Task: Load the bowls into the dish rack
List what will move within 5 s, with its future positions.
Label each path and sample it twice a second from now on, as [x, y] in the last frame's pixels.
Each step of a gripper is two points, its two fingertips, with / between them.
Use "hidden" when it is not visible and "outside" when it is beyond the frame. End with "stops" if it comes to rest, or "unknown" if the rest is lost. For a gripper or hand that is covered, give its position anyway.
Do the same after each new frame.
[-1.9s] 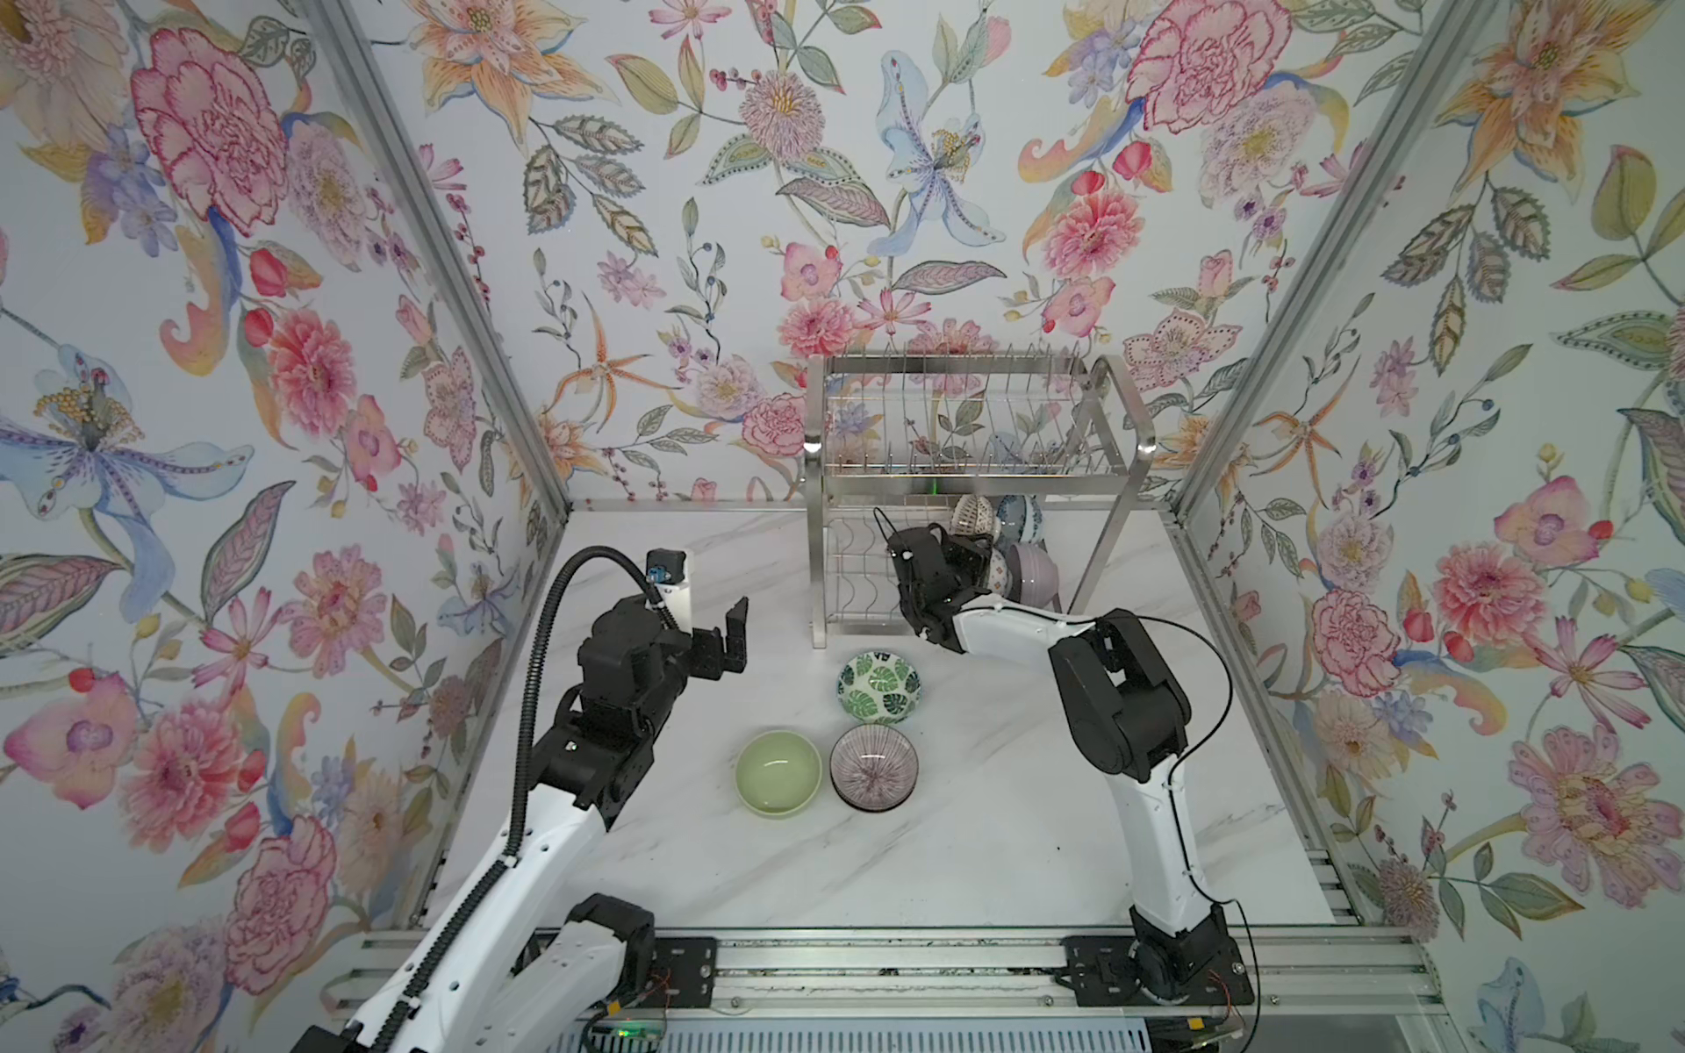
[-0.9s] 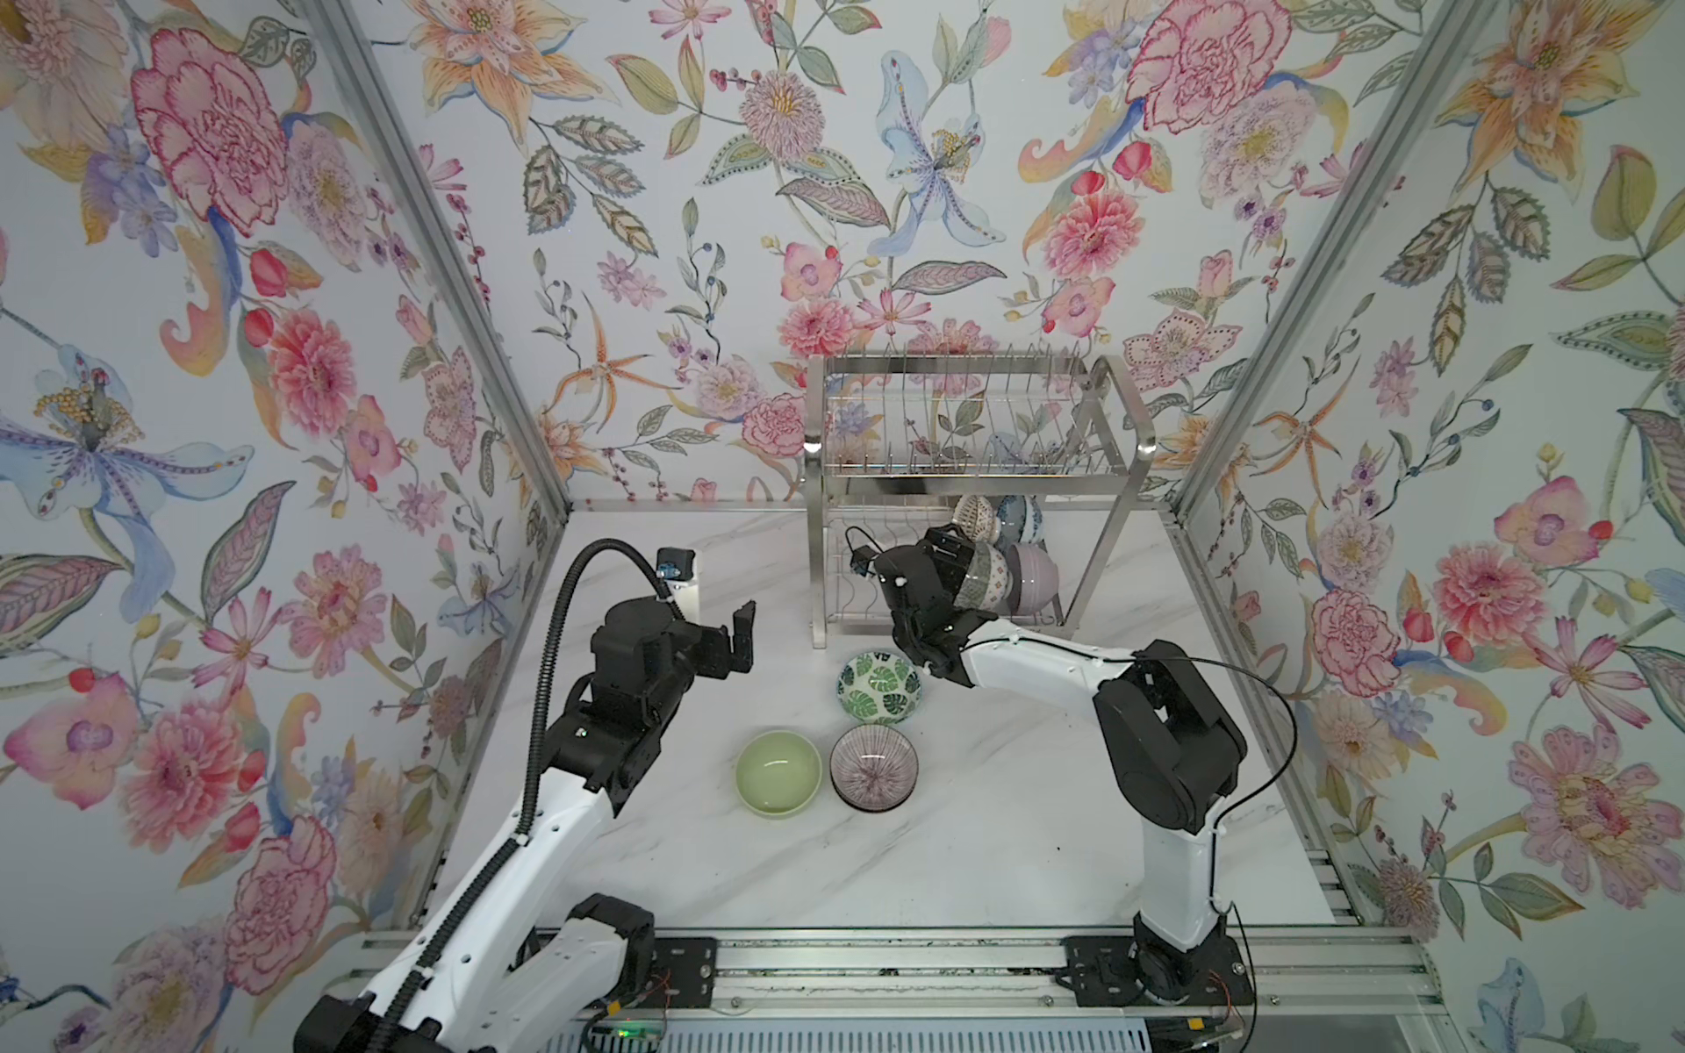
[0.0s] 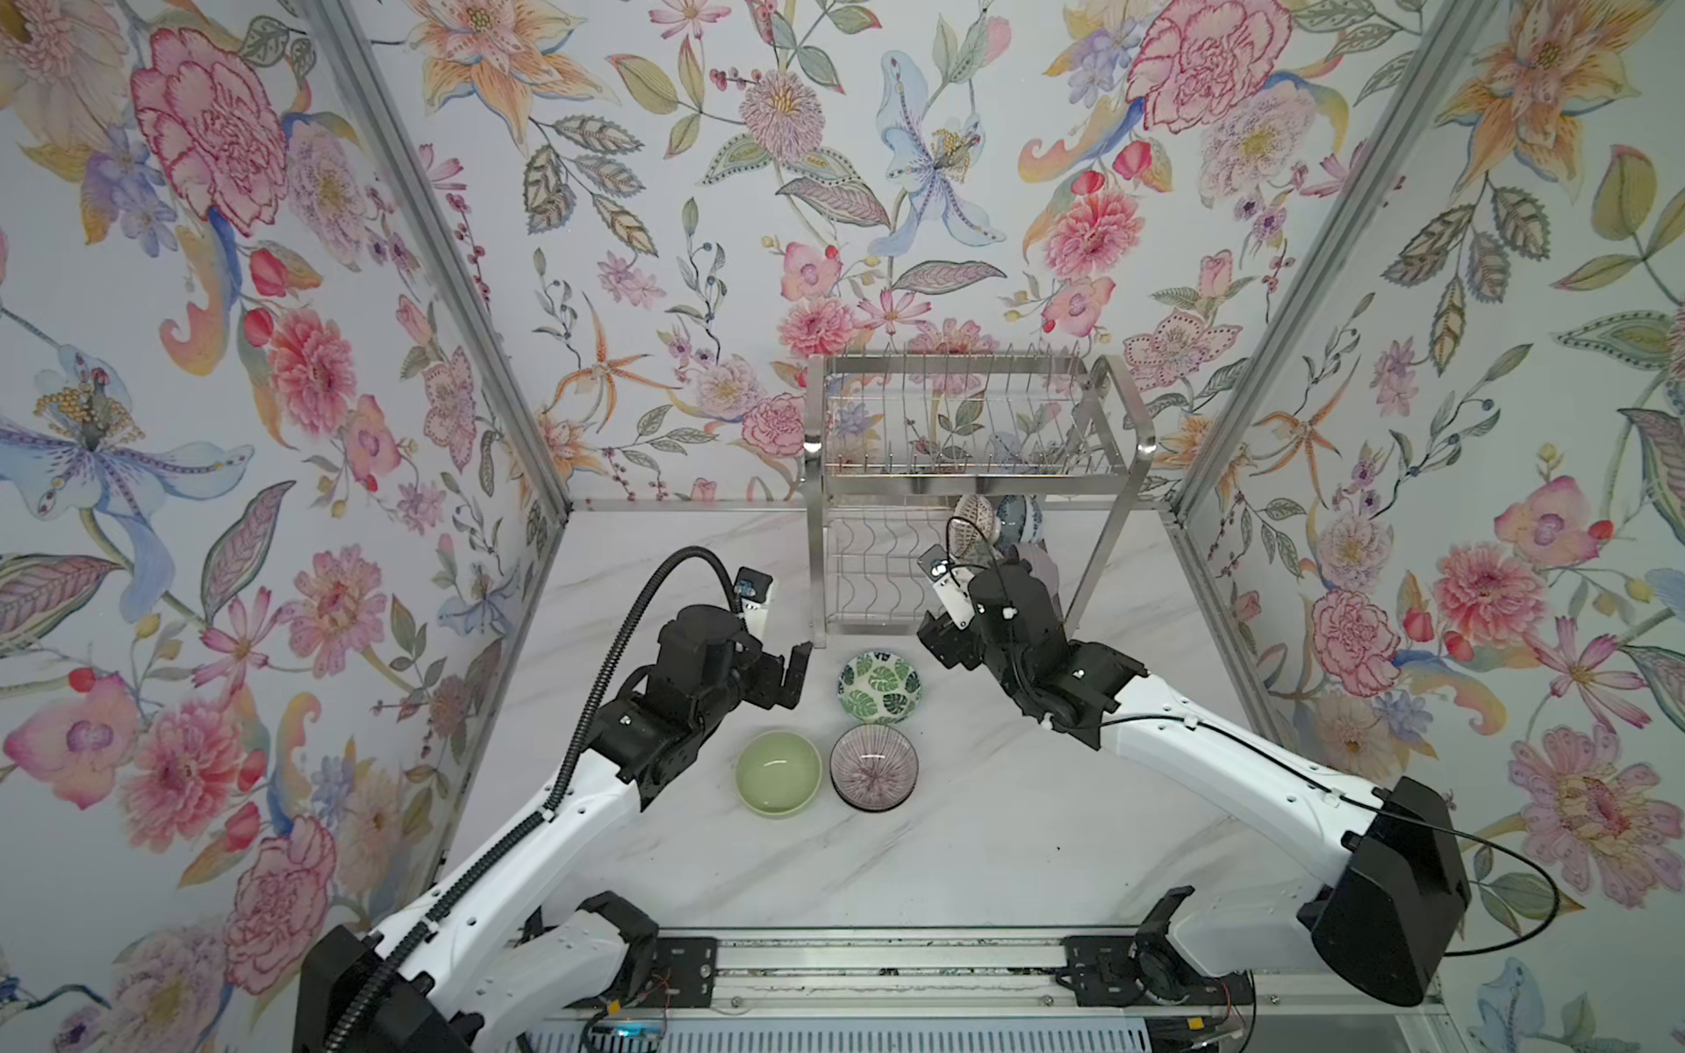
pink striped bowl: [874, 766] [874, 766] [874, 766] [874, 766] [874, 766] [879, 766] [878, 763] [873, 743] [876, 696] [884, 619] [897, 591]
robot's left gripper: [743, 622]/[811, 649] [798, 685]/[856, 723] [817, 718]/[859, 747] [835, 732]/[854, 745] [842, 735]/[855, 745] [852, 737]/[856, 740] [849, 735]/[852, 738] [843, 719]/[847, 722] [840, 671]/[844, 673] [839, 599]/[843, 600] [851, 576]/[856, 577]
robot's right gripper: [932, 613]/[991, 566] [966, 594]/[1035, 565] [973, 609]/[1040, 582] [980, 607]/[1047, 582] [982, 608]/[1049, 584] [982, 608]/[1049, 584] [982, 611]/[1049, 587] [984, 613]/[1050, 589] [980, 612]/[1046, 589] [954, 601]/[1013, 587] [928, 586]/[971, 580]

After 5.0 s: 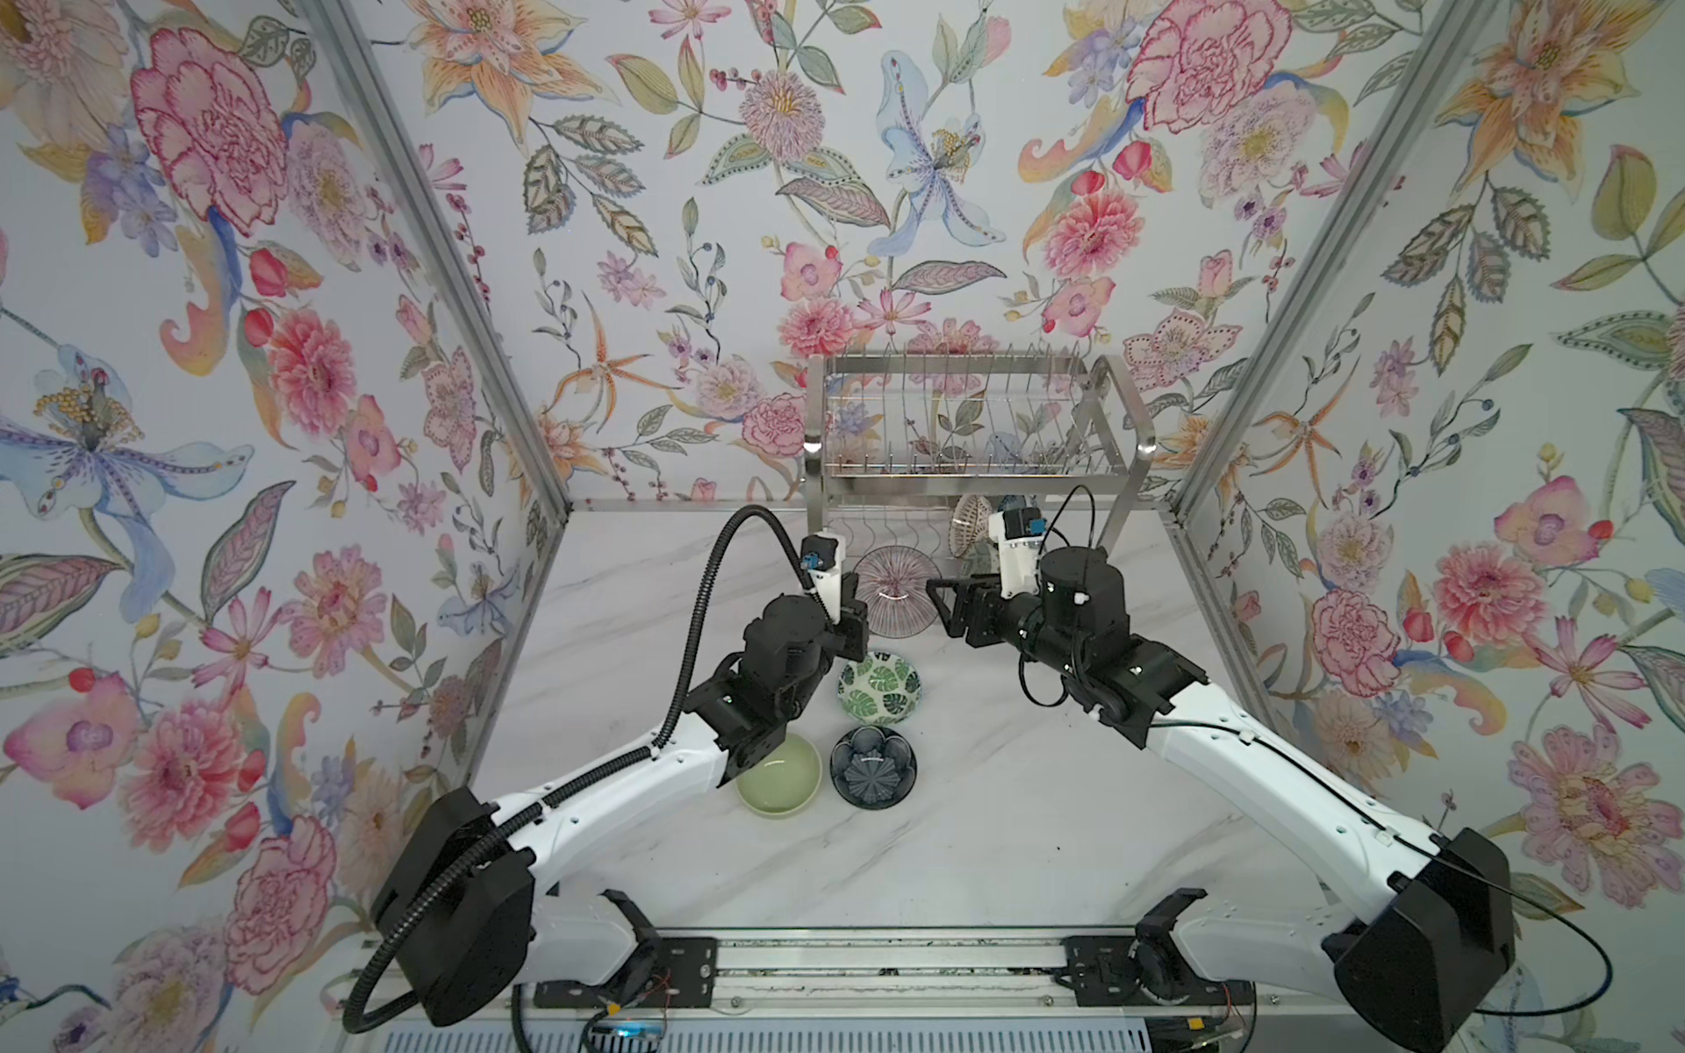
pink striped bowl: [898, 590] [901, 586] [907, 590] [914, 600] [919, 627] [932, 598] hidden [935, 545] [940, 532] stops
robot's left gripper: [851, 576]/[856, 577] [853, 572]/[857, 572] [858, 571]/[863, 572] [786, 552]/[861, 570] [708, 553]/[786, 562] [709, 552]/[785, 560] [717, 558]/[791, 568] [728, 553]/[801, 569] [728, 544]/[800, 562] stops
robot's right gripper: [928, 585]/[969, 580] [928, 586]/[939, 585] [935, 582]/[940, 581] [947, 589]/[952, 589] [952, 594]/[956, 591] [935, 569]/[937, 566] [932, 547]/[933, 544] [938, 509]/[939, 506] [945, 498]/[947, 495] [937, 490]/[938, 488] [935, 488]/[936, 485]

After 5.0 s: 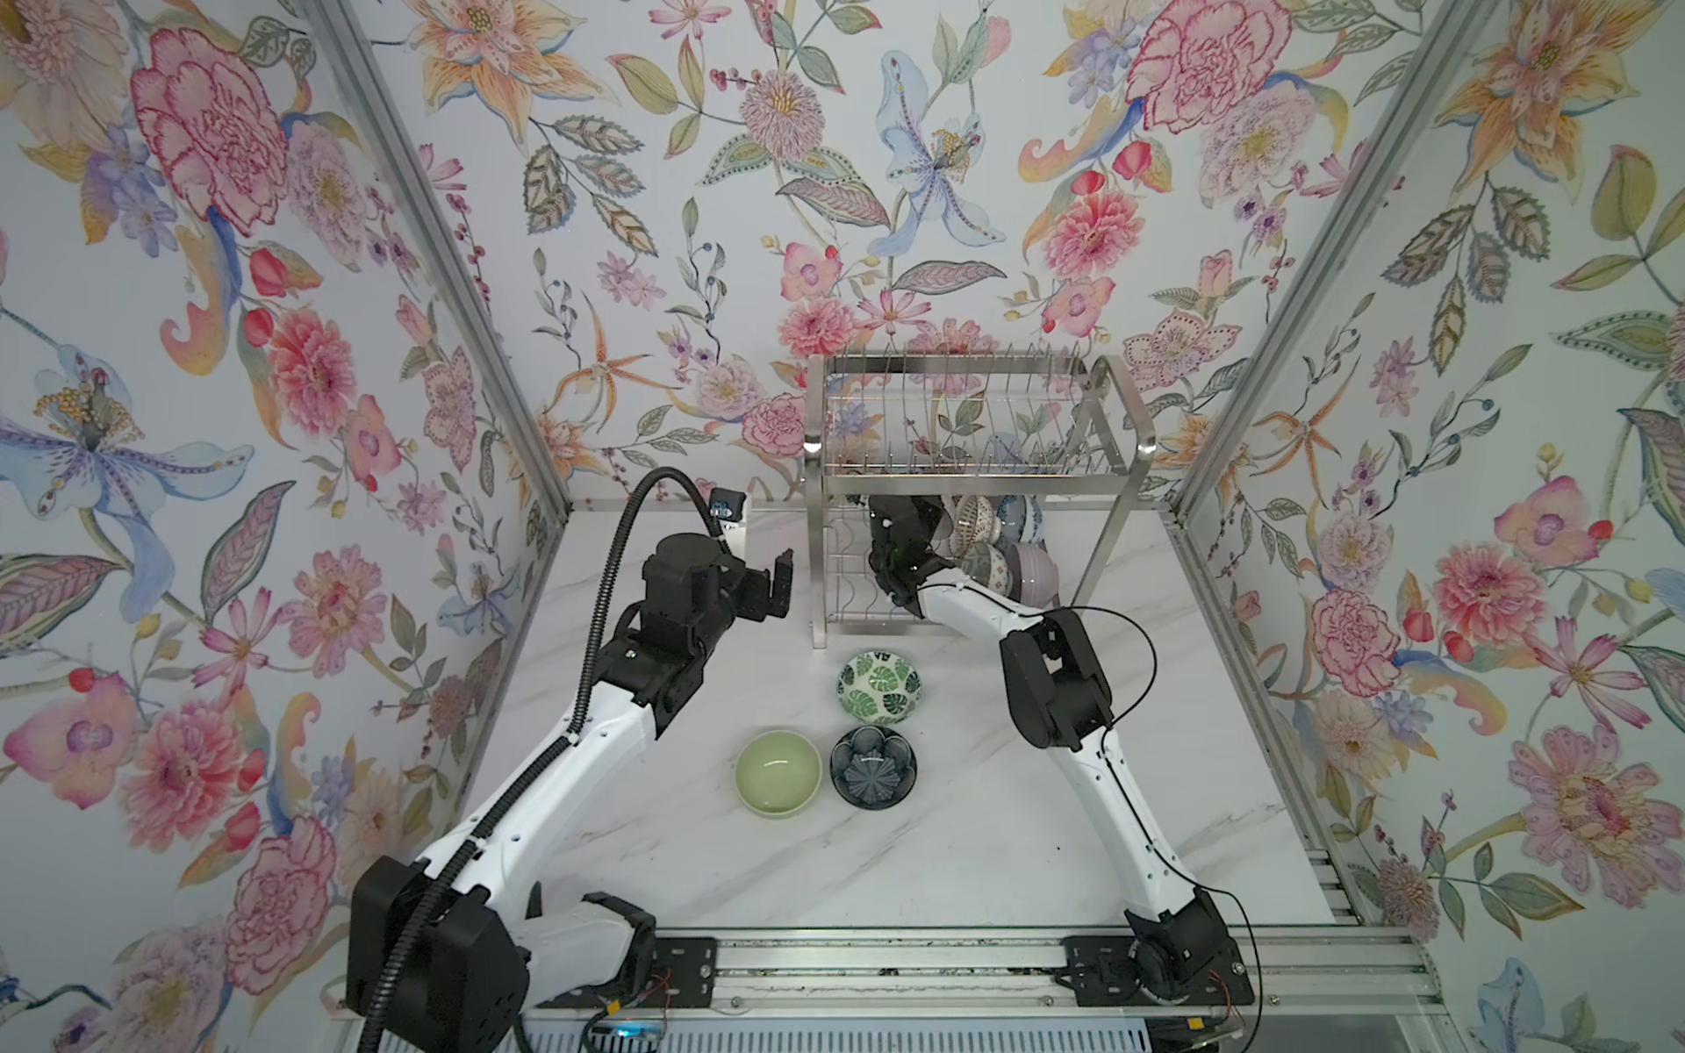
robot's left gripper: [717, 538]/[789, 554] [713, 537]/[786, 553] [714, 537]/[786, 554] [712, 541]/[784, 557] [711, 541]/[783, 557] [709, 543]/[781, 559] [706, 548]/[779, 563] [707, 552]/[779, 567] [711, 565]/[782, 582] [725, 668]/[792, 684] [722, 755]/[786, 751]
robot's right gripper: [935, 488]/[936, 485] [935, 488]/[936, 485] [932, 489]/[933, 486] [924, 494]/[926, 488] [922, 498]/[924, 492] [908, 510]/[925, 473] [899, 530]/[927, 484] [898, 554]/[928, 506] [900, 581]/[937, 531] [918, 584]/[982, 543] [926, 599]/[988, 569]

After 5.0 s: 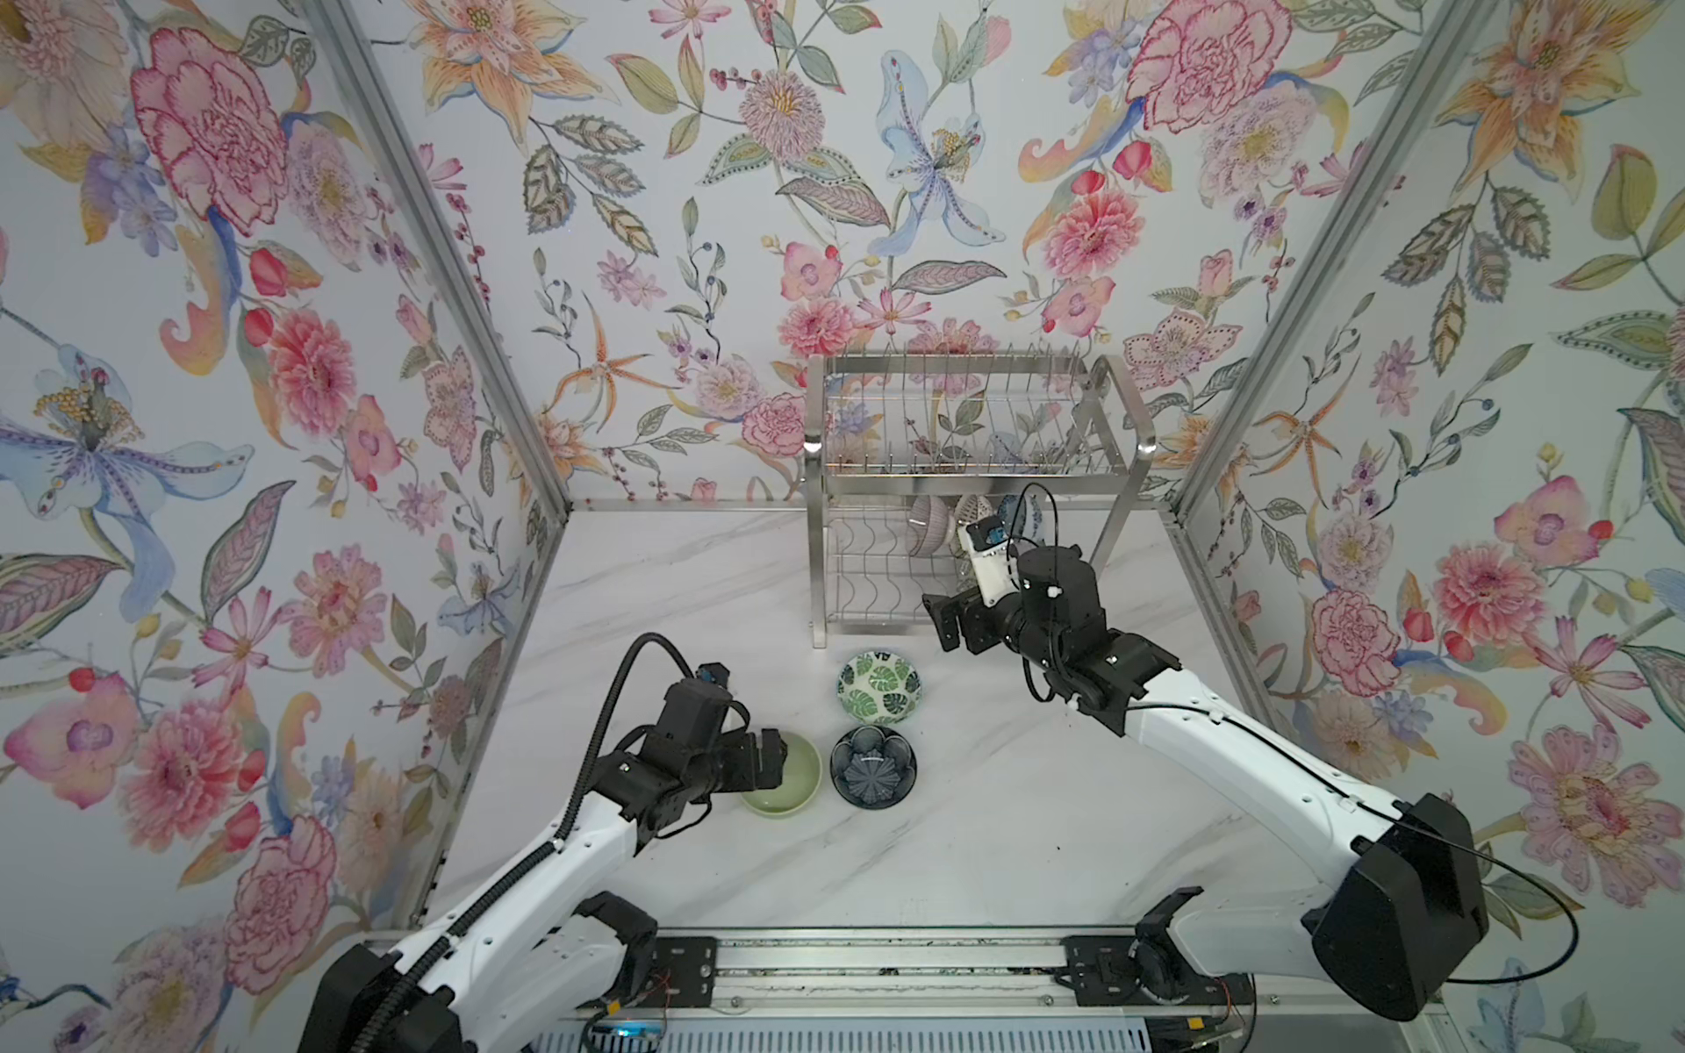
plain light green bowl: [777, 771] [777, 771] [775, 776] [770, 751] [828, 669] [869, 631] [903, 606] [929, 589] [929, 602] [929, 614] [938, 595]
robot's left gripper: [722, 755]/[786, 751] [723, 790]/[775, 781] [739, 786]/[757, 783] [732, 768]/[738, 768] [788, 640]/[795, 641] [867, 580]/[874, 582] [892, 563]/[899, 565] [896, 564]/[903, 567] [857, 551]/[923, 577] [775, 538]/[849, 559] [709, 543]/[786, 555]
robot's right gripper: [926, 599]/[988, 569] [937, 608]/[999, 583] [945, 610]/[1007, 587] [947, 609]/[1008, 586] [952, 599]/[1014, 577] [938, 605]/[997, 579] [939, 589]/[976, 582] [956, 582]/[966, 581] [975, 591]/[979, 590] [971, 582]/[975, 579] [947, 561]/[949, 558]

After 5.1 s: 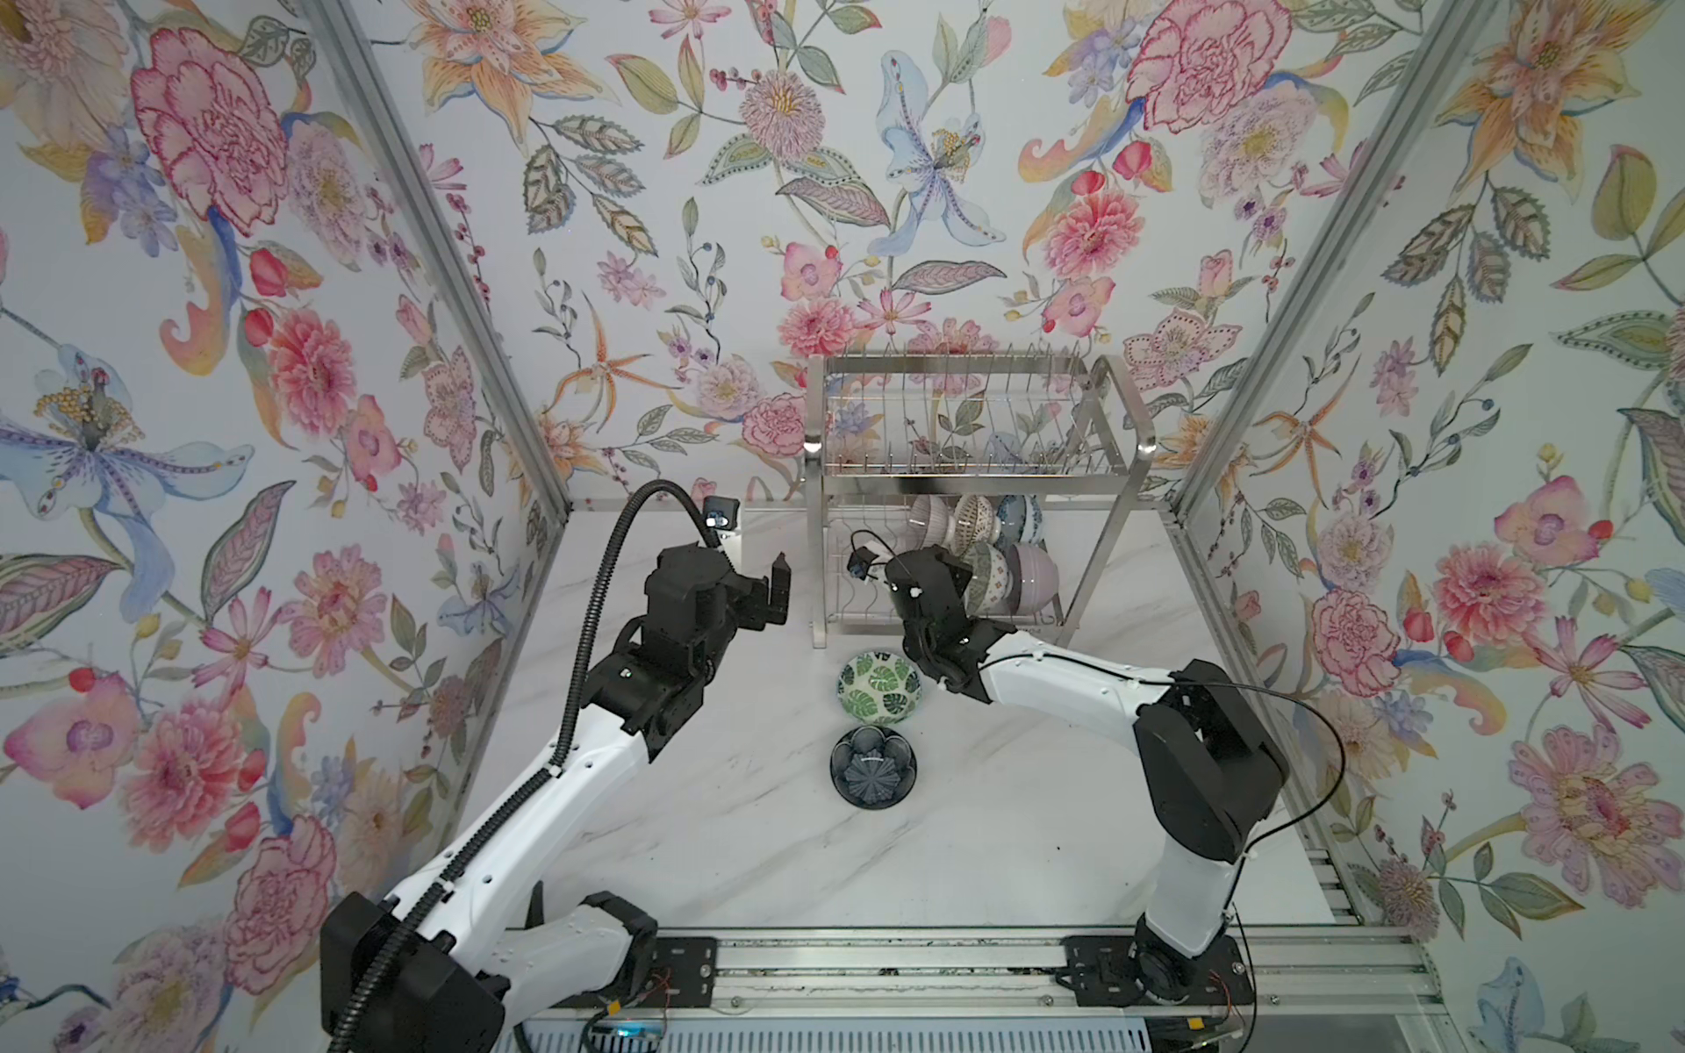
robot's left gripper: [704, 546]/[781, 558] [684, 561]/[761, 570] [682, 571]/[758, 580] [679, 570]/[755, 580] [674, 572]/[750, 580] stops

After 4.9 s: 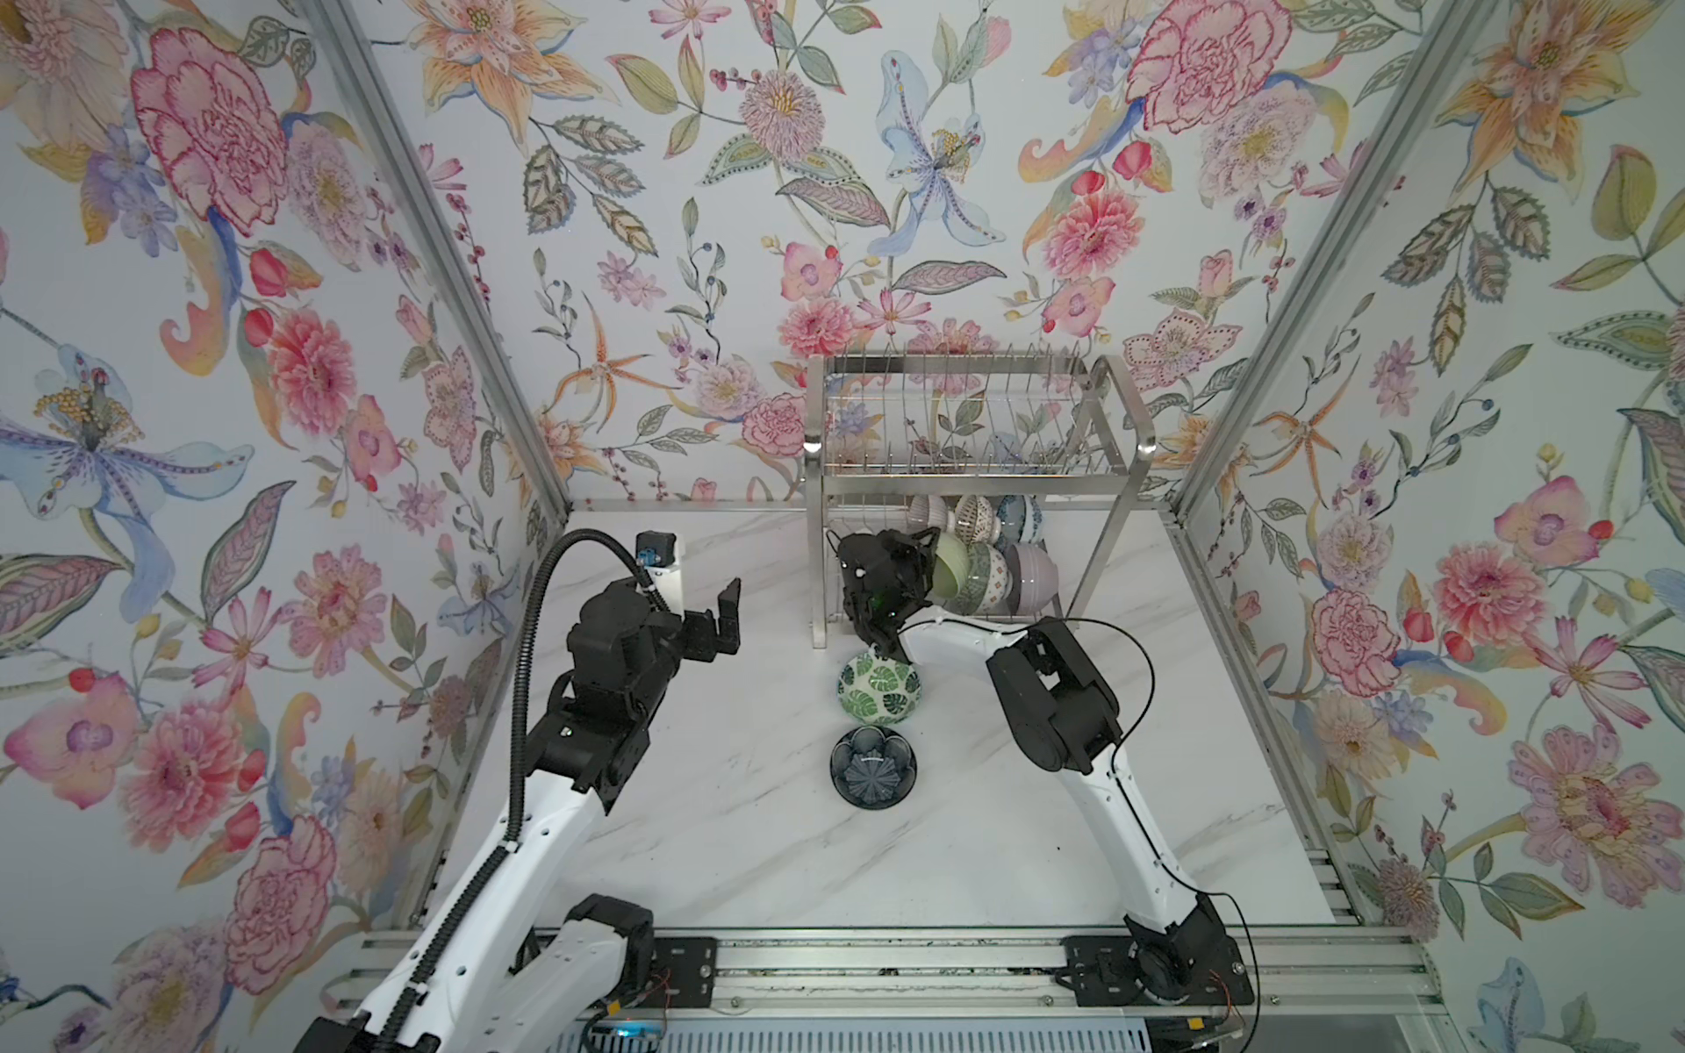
robot's left gripper: [661, 573]/[738, 583] [664, 571]/[740, 582] [665, 571]/[740, 581] [664, 572]/[739, 583] [666, 573]/[741, 583] [667, 573]/[741, 584] [671, 574]/[745, 584] [674, 562]/[747, 570] [704, 560]/[776, 570] [722, 569]/[792, 582] [770, 633]/[834, 647]
robot's right gripper: [935, 535]/[934, 531] [933, 535]/[932, 532] [932, 536]/[932, 533] [923, 542]/[922, 536] [919, 544]/[918, 535] [906, 556]/[904, 543] [907, 569]/[911, 524] [909, 578]/[930, 529] [914, 585]/[952, 537] [902, 609]/[945, 559] [940, 611]/[1000, 571]

